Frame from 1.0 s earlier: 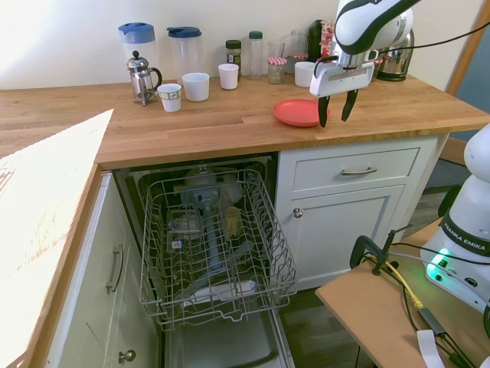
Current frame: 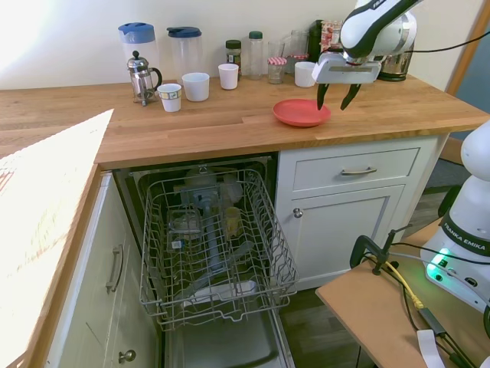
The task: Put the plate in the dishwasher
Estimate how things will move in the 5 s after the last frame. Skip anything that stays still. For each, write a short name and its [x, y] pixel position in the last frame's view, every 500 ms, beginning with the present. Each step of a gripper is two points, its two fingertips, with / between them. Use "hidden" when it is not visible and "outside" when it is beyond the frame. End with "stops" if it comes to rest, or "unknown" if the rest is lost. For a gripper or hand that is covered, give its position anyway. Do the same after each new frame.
red plate: [302, 113] [299, 113] [297, 113] [294, 113] [288, 112] [278, 102] [250, 94] [212, 125] [197, 186] [188, 228] [187, 244]
gripper: [342, 107]/[320, 107] [330, 108]/[310, 105] [326, 113]/[307, 109] [320, 113]/[309, 111] [314, 112]/[310, 111] [304, 92]/[304, 92] [277, 57]/[277, 57] [217, 101]/[217, 101] [178, 171]/[178, 171] [180, 201]/[180, 201] [182, 218]/[182, 218]

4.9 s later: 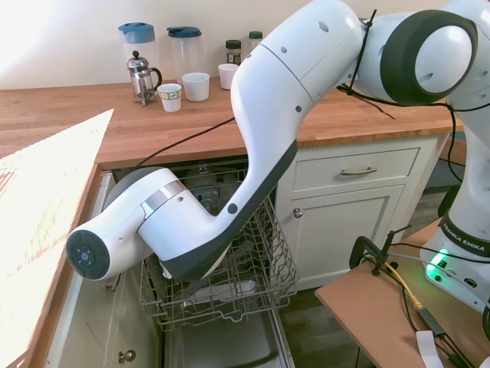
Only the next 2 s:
red plate: [186, 244] [193, 248] [201, 253] [206, 259] [201, 266]
gripper: [182, 217]/[182, 217] [188, 232]/[188, 232] [192, 236]/[192, 236] [191, 228]/[195, 239] [197, 222]/[202, 243]

